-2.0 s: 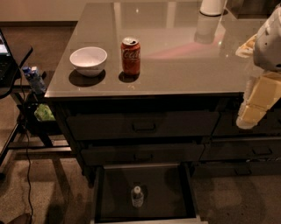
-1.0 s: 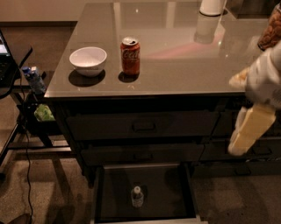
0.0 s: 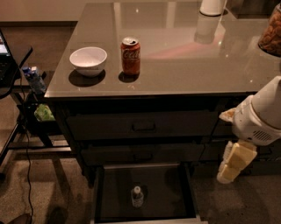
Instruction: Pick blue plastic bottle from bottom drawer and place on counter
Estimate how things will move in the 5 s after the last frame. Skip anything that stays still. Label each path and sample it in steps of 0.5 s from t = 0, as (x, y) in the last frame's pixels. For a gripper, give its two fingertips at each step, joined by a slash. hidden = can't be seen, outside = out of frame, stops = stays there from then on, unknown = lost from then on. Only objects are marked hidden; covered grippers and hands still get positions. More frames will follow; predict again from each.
robot gripper: (223, 180)/(220, 116) (204, 193)/(205, 135) (196, 203)/(198, 148) (193, 212)/(197, 158) (188, 222)/(192, 175) (184, 222)/(188, 179) (173, 222)/(179, 183) (165, 222)/(171, 186) (162, 222)/(169, 187) (155, 218)/(166, 183) (148, 212)/(162, 180)

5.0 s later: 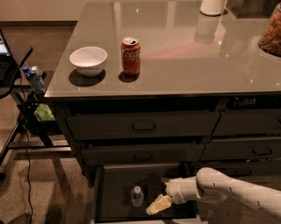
clear plastic bottle with white cap: (137, 197) (137, 197) (137, 197) (137, 197) (137, 197) (137, 197) (137, 197) (137, 198) (135, 200) (134, 202) (134, 204)
robot gripper: (148, 212)/(162, 180) (145, 213)/(159, 181) (141, 213)/(155, 181) (138, 213)/(152, 182) (135, 212)/(149, 183) (132, 211)/(146, 183) (129, 211)/(142, 183) (126, 209)/(139, 184) (126, 204)/(135, 186) (127, 201)/(133, 188) (127, 200)/(132, 189)

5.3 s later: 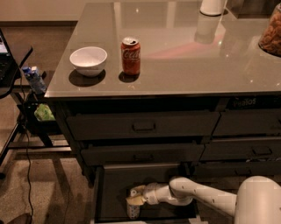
clear plastic bottle with white cap: (133, 205) (134, 201) (135, 195) (136, 191) (138, 183) (140, 179) (143, 175) (148, 165) (152, 154) (155, 149) (158, 142)
robot gripper: (127, 199)/(132, 189) (127, 195)/(132, 185) (127, 189)/(133, 179) (129, 185)/(134, 175) (130, 178)/(137, 167) (132, 174)/(138, 162) (133, 169)/(140, 158) (138, 159)/(145, 147) (141, 148)/(149, 135) (143, 144)/(150, 131) (146, 136)/(153, 123)

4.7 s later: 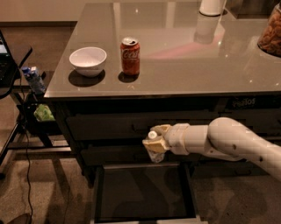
clear plastic bottle with white cap: (155, 148) (159, 139) (163, 130) (168, 119) (174, 104) (180, 89) (184, 76) (189, 63) (188, 56) (183, 51) (178, 48)
robot gripper: (144, 142)/(151, 129) (147, 133)/(155, 119) (150, 124)/(158, 110) (153, 113)/(162, 98) (157, 98)/(167, 81) (162, 83)/(171, 64) (165, 69)/(175, 49) (169, 56)/(180, 35) (169, 48)/(180, 28) (167, 40)/(178, 23) (164, 35)/(175, 21)

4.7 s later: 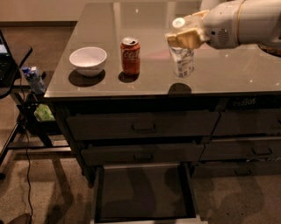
clear plastic bottle with white cap: (181, 49) (176, 47) (172, 44) (172, 48) (172, 52) (172, 54) (172, 54) (172, 54) (172, 55) (157, 89) (112, 192)
robot gripper: (167, 38)/(178, 22) (163, 33)/(173, 20) (159, 29)/(168, 18) (160, 33)/(169, 22) (161, 36)/(170, 26) (161, 38)/(170, 28) (161, 38)/(170, 28) (161, 38)/(170, 28) (160, 40)/(171, 28) (160, 44)/(175, 26) (162, 47)/(180, 24)

